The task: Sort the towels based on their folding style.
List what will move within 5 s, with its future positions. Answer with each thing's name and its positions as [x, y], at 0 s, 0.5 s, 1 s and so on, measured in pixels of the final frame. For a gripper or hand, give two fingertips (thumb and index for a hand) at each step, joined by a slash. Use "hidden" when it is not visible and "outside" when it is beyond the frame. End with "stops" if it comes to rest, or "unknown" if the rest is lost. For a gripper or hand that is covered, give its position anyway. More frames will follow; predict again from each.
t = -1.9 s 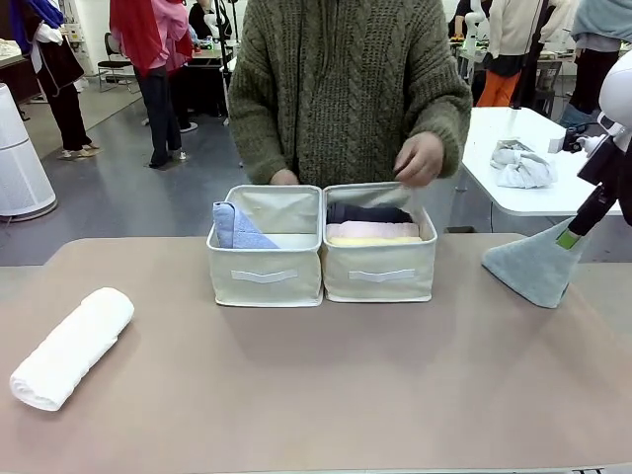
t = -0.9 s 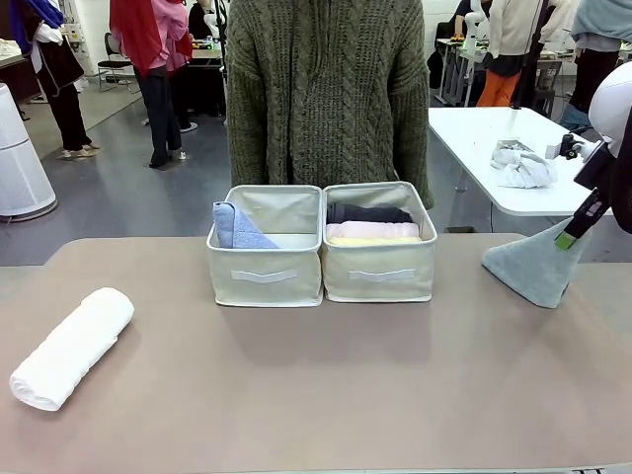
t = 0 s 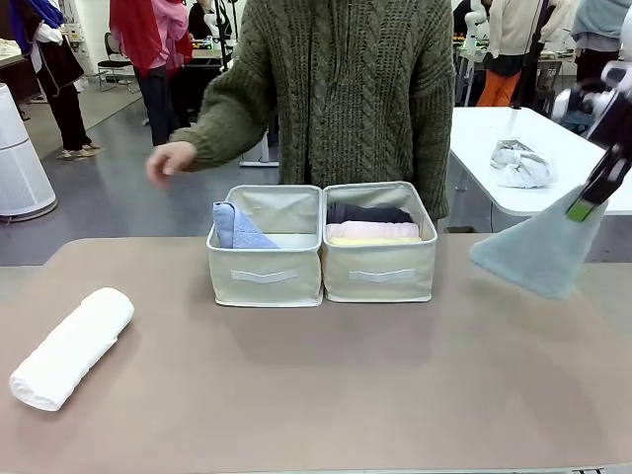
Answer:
teal triangular folded towel: [545, 246] [573, 210] [548, 195] [460, 187] [432, 181] [555, 161] [597, 156] [592, 158] [591, 158] [588, 159] [580, 162]
white rolled towel: [72, 349] [72, 349] [72, 349] [77, 329] [138, 265] [272, 179] [353, 164] [375, 193] [380, 209] [381, 215] [379, 223]
hand on the left: [166, 173]/[153, 185] [108, 264]/[68, 275] [98, 328]/[47, 333] [106, 313]/[54, 313] [158, 244]/[115, 251] [263, 156]/[251, 180] [340, 139]/[345, 169] [374, 168]/[379, 196] [389, 186]/[389, 214] [396, 196]/[394, 223] [394, 211]/[391, 237]
hand on the right: outside outside outside outside outside [430, 221]/[433, 228] [432, 204]/[433, 212] [419, 187]/[428, 201] [407, 187]/[421, 200] [387, 183]/[399, 199] [380, 219]/[389, 232]
robot's right gripper: [574, 214]/[572, 218] [621, 147]/[621, 152] [615, 146]/[616, 151] [465, 130]/[467, 137] [412, 140]/[413, 146] outside outside outside outside outside outside

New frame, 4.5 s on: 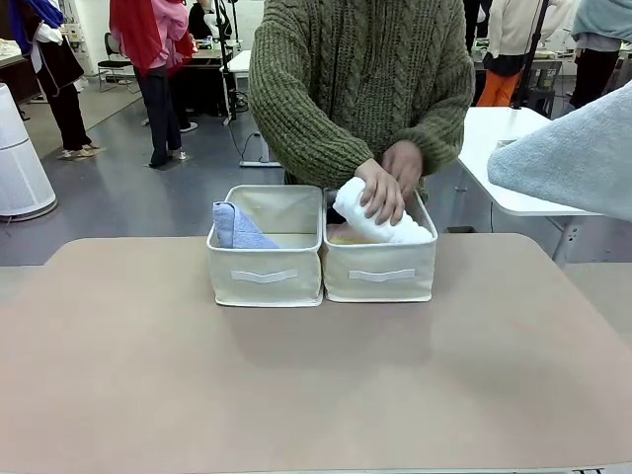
teal triangular folded towel: [588, 159] [580, 162] [563, 171] [543, 189] [523, 207] [504, 225] [433, 194] [346, 156] [324, 158] [325, 160] [299, 163]
white rolled towel: [381, 215] [379, 223] [377, 253] stops
hand on the left: [396, 196]/[394, 223] [394, 211]/[391, 237] [381, 234]/[381, 251] [371, 204]/[370, 222] [360, 175]/[359, 193] [350, 145]/[349, 164] outside outside outside outside outside
hand on the right: [387, 183]/[399, 199] [380, 219]/[389, 232] [377, 232]/[389, 245] [398, 215]/[407, 225] [418, 197]/[425, 206] [438, 180]/[443, 187] outside outside outside [433, 227]/[437, 235] [439, 230]/[444, 237]
robot's right gripper: outside outside outside [563, 137]/[569, 143] [535, 167]/[541, 172] [532, 167]/[538, 172] [424, 145]/[427, 151] [359, 111]/[359, 117] [340, 113]/[340, 118] [341, 115]/[341, 120] [316, 123]/[315, 128]

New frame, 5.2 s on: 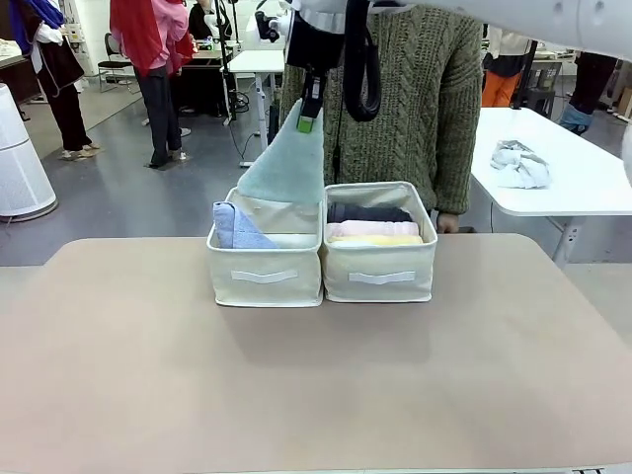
teal triangular folded towel: [289, 164] [271, 173] [268, 181] [275, 184] [280, 191] [283, 210] [285, 224] [288, 234] stops
robot's right gripper: [304, 125]/[304, 130] [285, 134]/[285, 140] [280, 147]/[281, 153] [292, 141]/[293, 147] [293, 153]/[294, 159] [295, 176]/[296, 181] [295, 194]/[297, 199] [296, 211]/[298, 215] [296, 216]/[298, 221] [295, 206]/[301, 226] [294, 208]/[301, 228]

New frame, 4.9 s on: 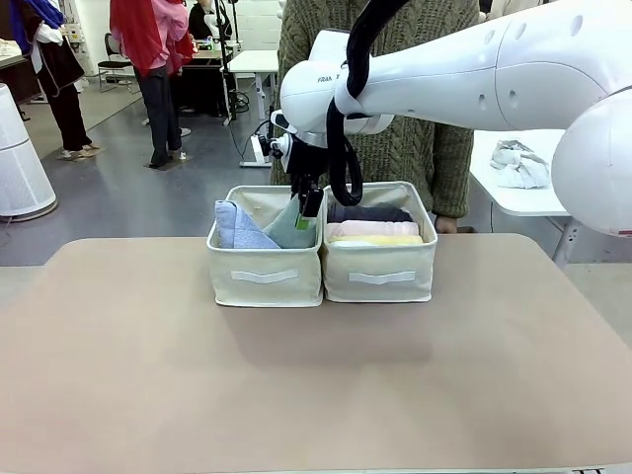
robot's right gripper: [294, 210]/[300, 228] [294, 204]/[301, 227] [287, 177]/[294, 202] [295, 155]/[304, 180] [385, 135]/[389, 165] [519, 154]/[520, 192] [528, 157]/[525, 193] [526, 156]/[524, 193] [526, 156]/[524, 193] [527, 151]/[527, 186] [588, 115]/[596, 140]

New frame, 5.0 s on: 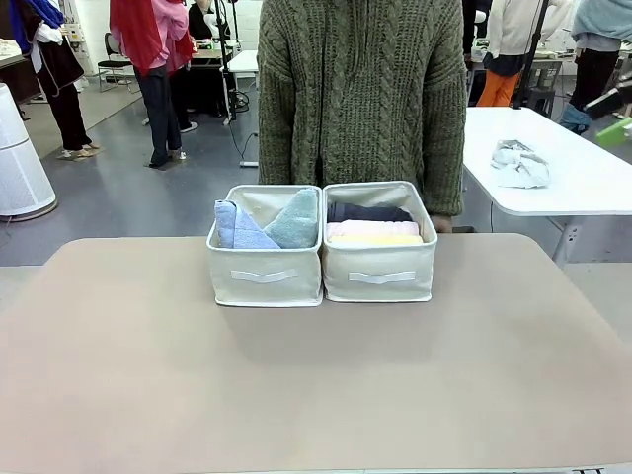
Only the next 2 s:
robot's right gripper: [588, 115]/[596, 140] [605, 137]/[617, 161] [606, 144]/outside [627, 127]/outside [629, 121]/outside

